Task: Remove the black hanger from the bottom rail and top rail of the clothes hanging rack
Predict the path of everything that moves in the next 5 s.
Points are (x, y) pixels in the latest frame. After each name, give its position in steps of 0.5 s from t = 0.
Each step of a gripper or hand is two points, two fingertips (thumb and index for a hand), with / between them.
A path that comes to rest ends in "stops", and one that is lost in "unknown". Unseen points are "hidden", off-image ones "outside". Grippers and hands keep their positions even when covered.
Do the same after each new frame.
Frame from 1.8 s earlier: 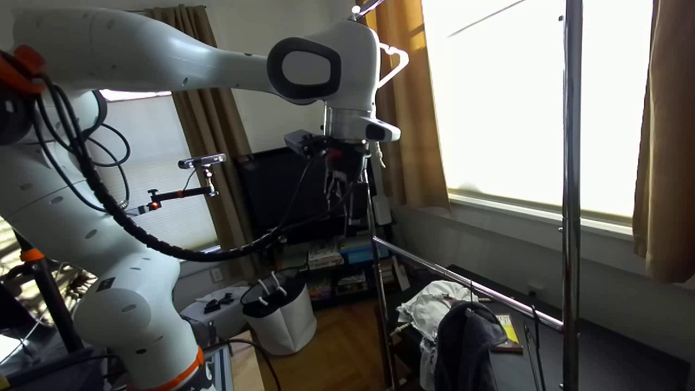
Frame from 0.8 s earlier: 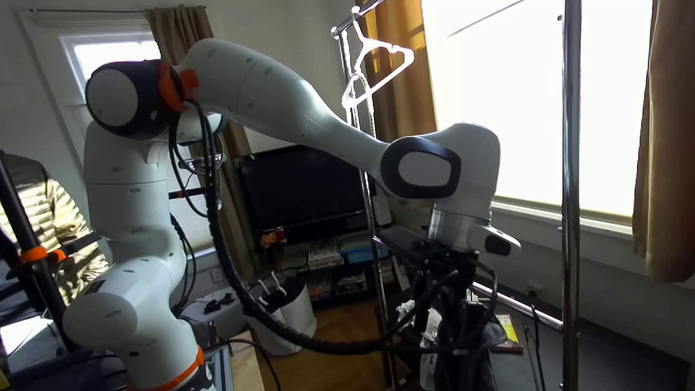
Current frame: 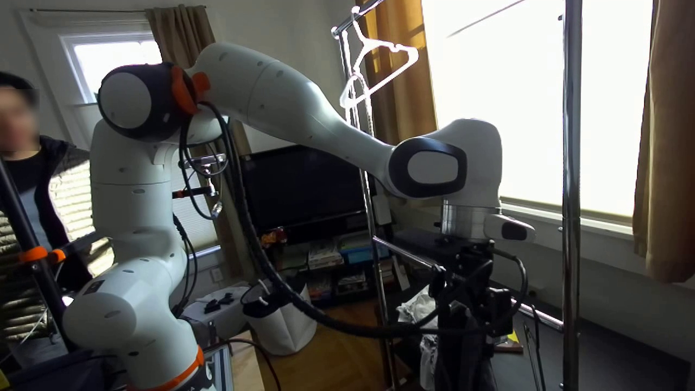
human hand: outside outside (7, 212)/(13, 226) outside outside outside (9, 237)/(19, 248) (9, 243)/(19, 254) (8, 241)/(17, 251) outside outside
gripper: (485, 358)/(444, 331) outside/(518, 371) outside outside outside outside outside outside outside outside outside

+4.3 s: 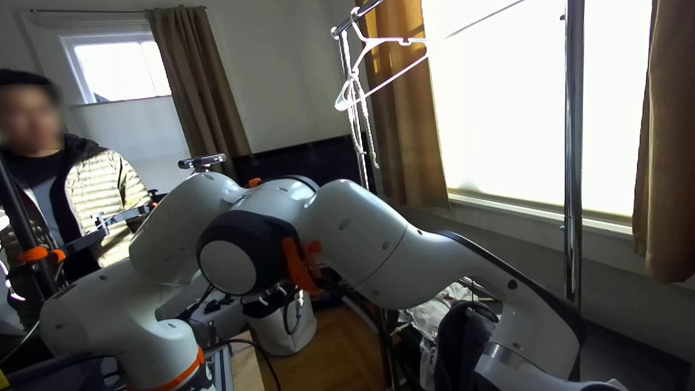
black hanger: hidden hidden hidden hidden hidden (492, 304) (471, 224) (463, 198) (450, 137) (443, 92) (431, 52)
gripper: outside outside outside outside outside (495, 312)/(491, 312) (472, 224)/(468, 224) (469, 214)/(465, 215) (451, 138)/(448, 139) (453, 79)/(450, 81) (431, 65)/(428, 66)

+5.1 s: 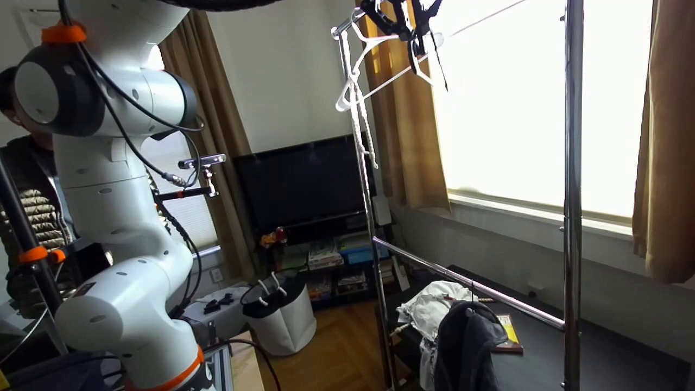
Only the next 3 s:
black hanger: (428, 41) (439, 24) (450, 8) (460, 4) (460, 5) (462, 10) (483, 16)
human hand: outside outside outside (3, 138)/(11, 152) (9, 124)/(23, 139) (16, 128)/(36, 142) outside
gripper: (424, 54)/(420, 55) (428, 32)/(424, 33) outside outside outside (439, 9)/(436, 10) outside

